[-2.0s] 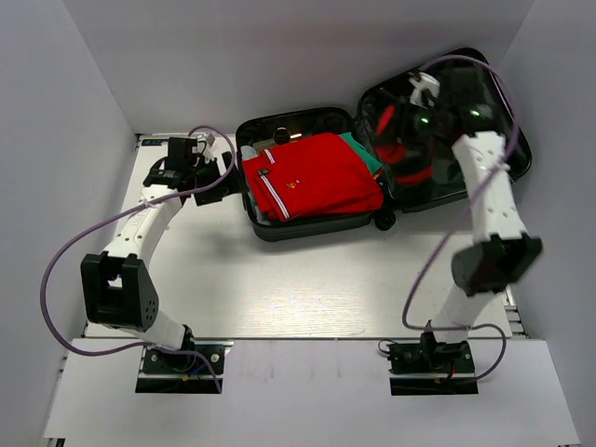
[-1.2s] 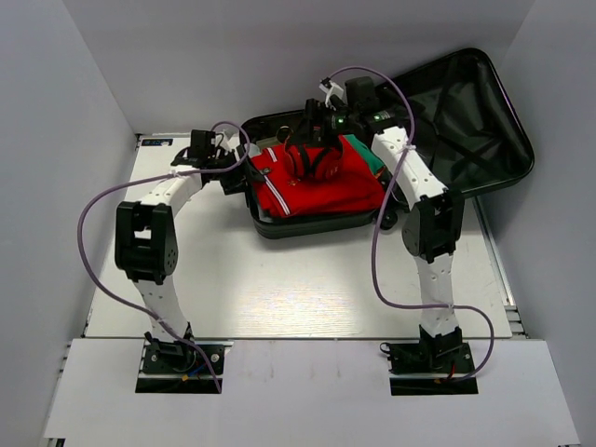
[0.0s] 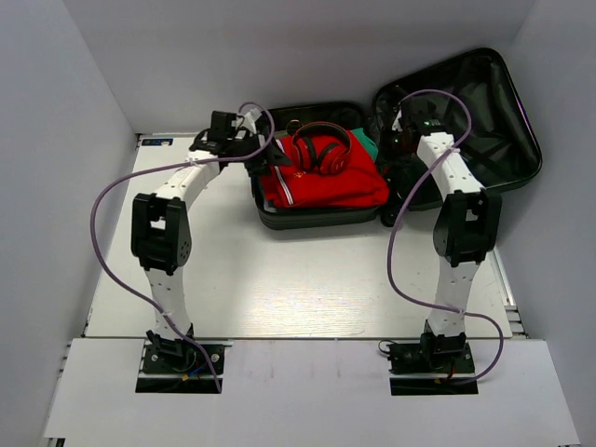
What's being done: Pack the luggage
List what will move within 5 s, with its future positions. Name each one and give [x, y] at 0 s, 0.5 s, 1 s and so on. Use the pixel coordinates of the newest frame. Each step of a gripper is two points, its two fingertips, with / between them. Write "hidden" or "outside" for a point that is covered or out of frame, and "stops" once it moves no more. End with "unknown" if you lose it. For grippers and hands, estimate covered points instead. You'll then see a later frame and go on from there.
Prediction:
black hard-shell suitcase: [395, 143] [393, 143] [388, 141] [387, 141] [387, 140] [387, 140] [387, 140] [387, 140] [386, 140] [386, 140] [383, 135]
red headphones: [321, 148] [319, 148] [312, 145] [312, 145] [313, 144] [315, 139] stops
folded red sweater: [322, 172] [321, 172] [314, 168] [313, 168] [314, 166] [314, 162] [313, 160] [312, 160] [310, 160] [311, 161] [306, 160]
robot's left gripper: [275, 171]/[290, 164] [281, 176]/[289, 173] [271, 172]/[285, 165] [239, 158]/[264, 154] [265, 189]/[287, 185] [278, 176]/[278, 176] [273, 175]/[273, 175] [252, 164]/[276, 161] [211, 167]/[238, 161] [222, 176]/[246, 167] [225, 185]/[245, 175]
robot's right gripper: [376, 165]/[387, 167] [357, 168]/[357, 168] [349, 165]/[360, 167] [366, 144]/[394, 146] [360, 192]/[384, 195] [356, 185]/[356, 185] [360, 190]/[360, 190] [407, 140]/[440, 140] [502, 179]/[535, 188] [502, 182]/[502, 182] [391, 135]/[392, 135]

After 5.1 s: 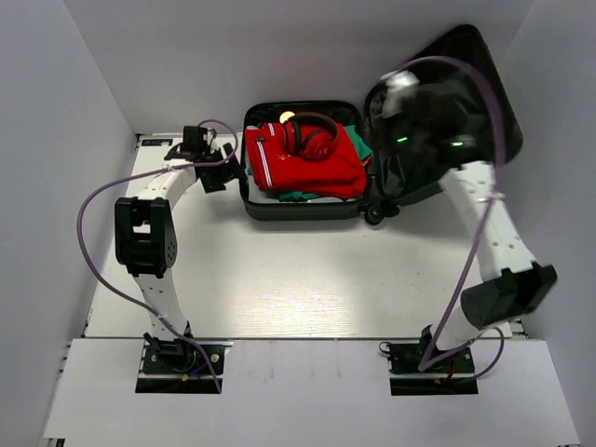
black hard-shell suitcase: [383, 134] [382, 141] [380, 145] [378, 145] [378, 145] [377, 145] [377, 144] [380, 133] [315, 153] [307, 157] [292, 160]
robot's left gripper: [225, 187]/[245, 177] [218, 200]/[238, 186] [215, 192]/[235, 178] [217, 188]/[236, 176] [219, 187]/[238, 176] [220, 186]/[239, 175] [221, 182]/[240, 172] [227, 175]/[246, 165] [253, 191]/[271, 182] [223, 208]/[241, 194] [197, 195]/[214, 179]
robot's right gripper: [369, 141]/[369, 141] [305, 180]/[331, 166] [465, 148]/[501, 149] [483, 150]/[516, 145] [482, 144]/[515, 139] [498, 136]/[535, 129] [512, 156]/[512, 156] [494, 103]/[494, 103] [281, 146]/[281, 146] [272, 129]/[288, 124] [392, 144]/[413, 144]

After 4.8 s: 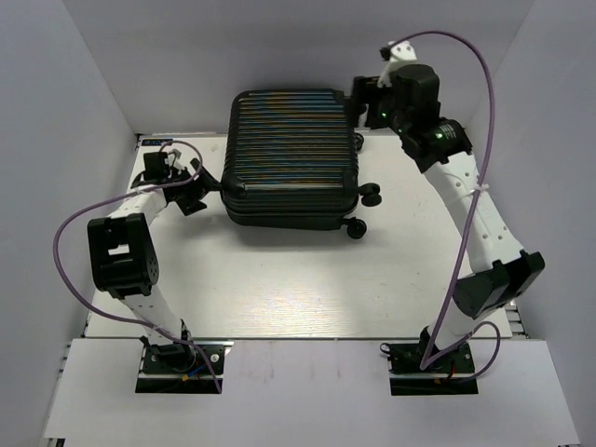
black hard-shell suitcase: [292, 160] [290, 160] [284, 161] [289, 168] [293, 172] [294, 174] [296, 172] [293, 165] [284, 163] [282, 167] [282, 168]
robot's left gripper: [205, 205]/[222, 188] [180, 167]/[198, 151] [205, 182]/[220, 168] [226, 161]/[242, 153] [230, 158]/[247, 149] [141, 169]/[163, 150] [213, 242]/[237, 230] [208, 192]/[232, 183] [199, 162]/[219, 151] [152, 174]/[172, 156] [192, 223]/[211, 213]
robot's right gripper: [347, 108]/[376, 105] [385, 198]/[408, 197] [345, 205]/[357, 200] [326, 229]/[336, 221] [308, 243]/[321, 231] [367, 170]/[398, 161] [395, 154]/[418, 149] [376, 186]/[388, 179] [295, 260]/[299, 248] [342, 205]/[363, 188] [392, 138]/[415, 133]

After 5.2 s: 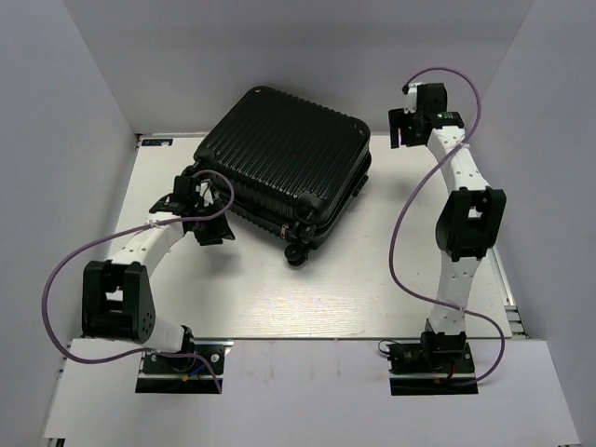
black hard-shell suitcase: [282, 168] [282, 168] [282, 168] [283, 168] [286, 174] [291, 178] [291, 171] [299, 166] stops
robot's left gripper: [221, 241]/[232, 237] [201, 226]/[227, 216] [165, 159]/[194, 158] [199, 174]/[210, 175] [205, 200]/[219, 198] [235, 235]/[250, 232] [249, 235]/[266, 233] [257, 226]/[275, 226] [247, 226]/[264, 223] stops
robot's right gripper: [392, 144]/[414, 141] [387, 190]/[409, 188] [364, 227]/[384, 221] [365, 238]/[385, 232] [347, 260]/[356, 255] [365, 239]/[373, 237] [378, 212]/[388, 209] [376, 218]/[396, 209] [353, 237]/[366, 226] [356, 203]/[369, 195] [348, 234]/[358, 225]

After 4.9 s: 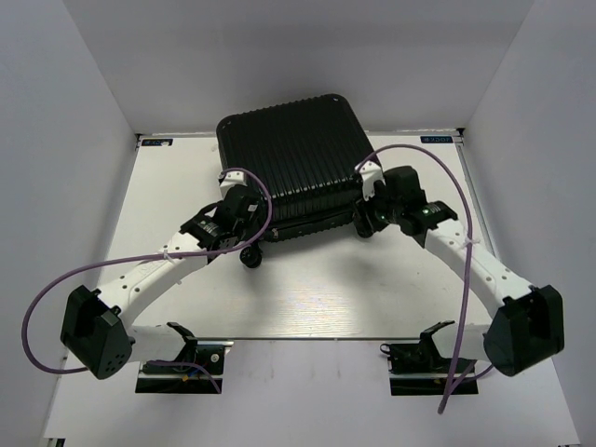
black hard-shell suitcase: [297, 170] [297, 170] [297, 170] [297, 170] [297, 170] [297, 170] [296, 168] [293, 165] [287, 162] [271, 161] [258, 162]
robot's left gripper: [245, 226]/[262, 223] [244, 226]/[261, 222] [244, 226]/[261, 222] [244, 227]/[261, 222] [244, 227]/[260, 223] [244, 227]/[260, 223] [244, 227]/[260, 222] [240, 222]/[256, 218] [232, 215]/[248, 212] [199, 203]/[214, 205] [176, 192]/[190, 196]
robot's right gripper: [354, 223]/[365, 214] [348, 236]/[363, 227] [342, 217]/[358, 210] [348, 214]/[352, 213] [355, 211]/[355, 211] [369, 207]/[369, 207] [372, 204]/[372, 204] [372, 196]/[372, 196] [369, 176]/[369, 176] [355, 179]/[355, 179] [346, 174]/[346, 174]

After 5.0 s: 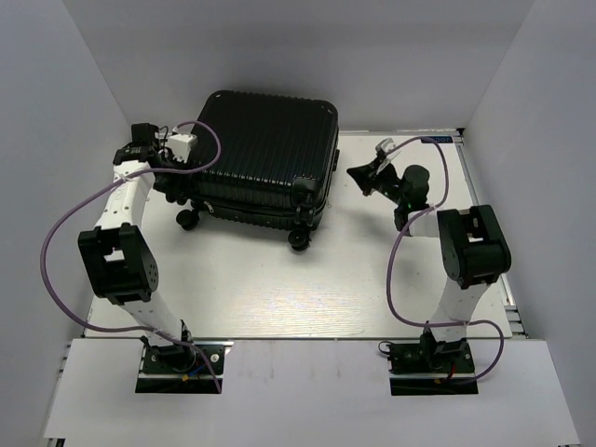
robot's left gripper: [176, 192]/[190, 196] [164, 189]/[191, 192] [261, 195]/[287, 205] [295, 208]/[325, 219] [288, 204]/[313, 210] [298, 207]/[314, 210] [297, 207]/[314, 209] stops
robot's right gripper: [348, 169]/[348, 169] [334, 206]/[340, 199] [359, 202]/[385, 197] [375, 206]/[403, 205] [357, 215]/[383, 209] [331, 225]/[349, 212] [318, 214]/[333, 199] [317, 213]/[318, 211] [324, 209]/[324, 209] [320, 206]/[320, 206] [325, 196]/[325, 196]

